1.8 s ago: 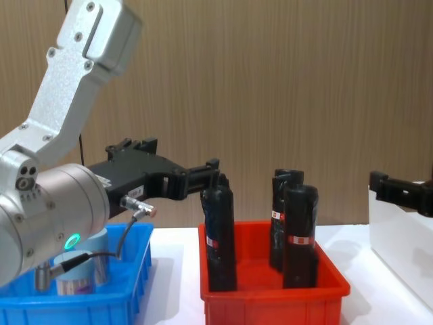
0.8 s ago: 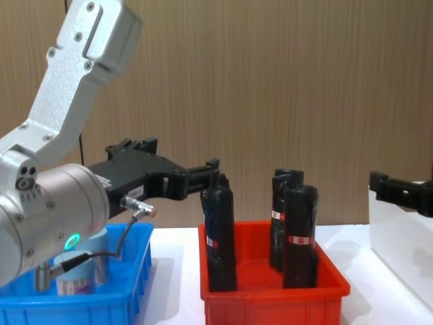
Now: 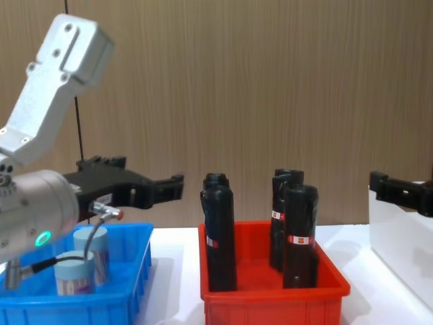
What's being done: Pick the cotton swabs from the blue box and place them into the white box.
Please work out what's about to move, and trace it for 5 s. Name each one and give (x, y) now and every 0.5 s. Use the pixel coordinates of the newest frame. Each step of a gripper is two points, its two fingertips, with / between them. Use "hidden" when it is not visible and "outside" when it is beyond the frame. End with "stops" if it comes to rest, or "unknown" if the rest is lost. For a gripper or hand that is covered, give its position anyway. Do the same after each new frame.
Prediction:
clear cotton swab jar with blue lid: (75, 280) (75, 280) (75, 280) (75, 280) (75, 280) (75, 280) (78, 276) (91, 236) (138, 187) (187, 163) (231, 158)
left gripper: (180, 187)/(122, 167) (141, 201)/(84, 188) (112, 216)/(57, 210) (101, 234)/(48, 231) (101, 248)/(50, 246) (103, 257)/(57, 255) (99, 254)/(65, 253) (113, 210)/(78, 207) (157, 160)/(123, 157) (204, 131)/(172, 129) (249, 123)/(219, 121)

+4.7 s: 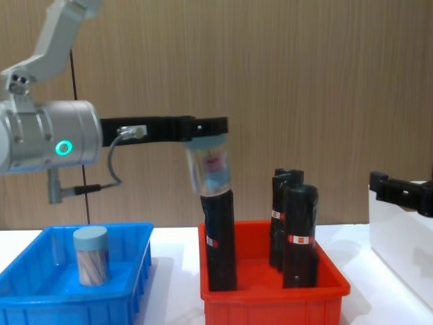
clear cotton swab jar with blue lid: (207, 160) (248, 156) (264, 154) (271, 153) (273, 152) (273, 152) (273, 152) (273, 152) (275, 151) (277, 145) (278, 139)
left gripper: (224, 125)/(193, 124) (265, 121)/(237, 119) (281, 118)/(255, 116) (287, 116)/(263, 115) (289, 116)/(265, 114) (290, 116)/(265, 114) (290, 116)/(265, 114) (290, 116)/(265, 114) (290, 116)/(265, 114) (291, 116)/(261, 114) (293, 115)/(255, 113)
right gripper: (373, 183)/(432, 172) (373, 183)/(432, 172) (371, 184)/(431, 172) (343, 191)/(401, 172) (306, 195)/(362, 172) (288, 187)/(338, 167) (277, 182)/(324, 167) (266, 178)/(311, 168) (261, 176)/(298, 170) (260, 172)/(294, 167) (259, 167)/(293, 162)

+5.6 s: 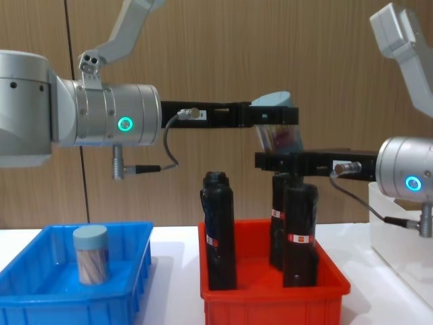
clear cotton swab jar with blue lid: (279, 131) (298, 139) (341, 148) (394, 150) (417, 187) hidden hidden hidden hidden hidden hidden
left gripper: (295, 115)/(248, 112) (295, 115)/(248, 112) (295, 115)/(248, 112) (295, 115)/(248, 112) (295, 115)/(248, 112) (295, 115)/(248, 112) (295, 115)/(248, 112) (295, 115)/(248, 112) (295, 116)/(248, 112) (290, 122)/(243, 119) (273, 147)/(224, 140)
right gripper: (258, 160)/(291, 157) (277, 168)/(309, 166) (320, 174)/(352, 173) (374, 174)/(406, 175) (406, 176)/(430, 176) (417, 176)/(432, 176) (420, 174)/(432, 174) (421, 172)/(432, 172) (421, 171)/(432, 171) (420, 173)/(432, 172) (411, 179)/(432, 175)

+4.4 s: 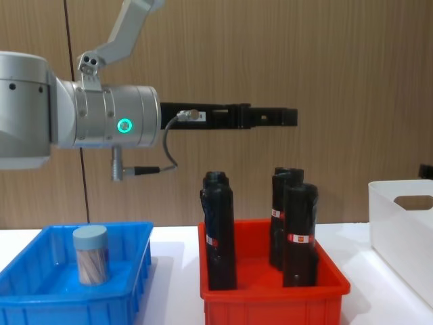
left gripper: (294, 117)/(247, 114) (277, 143)/(228, 138) (256, 162)/(206, 150) (238, 169)/(182, 150) (222, 174)/(162, 151) (219, 173)/(158, 150) (217, 173)/(154, 149) stops
right gripper: (421, 171)/(432, 171) (413, 177)/(432, 174) (399, 184)/(432, 177) (385, 184)/(432, 174) (372, 184)/(431, 173) (365, 186)/(423, 174) (358, 188)/(415, 175) (340, 189)/(396, 176) (307, 188)/(359, 179) (288, 187)/(332, 180) (282, 187)/(321, 181)

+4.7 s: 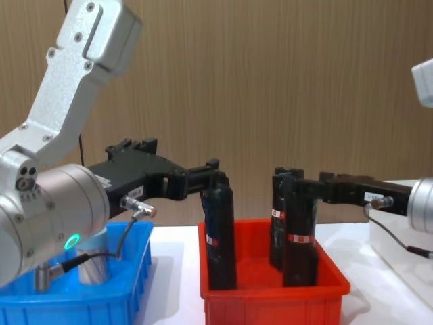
black garbage bag roll: (300, 239) (300, 239) (300, 239) (300, 239) (300, 239) (296, 238) (300, 198) (338, 140) (393, 118) hidden hidden
right gripper: (284, 186)/(323, 180) (281, 188)/(319, 182) (279, 190)/(315, 184) (279, 192)/(312, 187) (271, 201)/(303, 193) (275, 200)/(301, 194) (283, 154)/(311, 149) (319, 94)/(348, 89) (371, 73)/(401, 70) outside outside

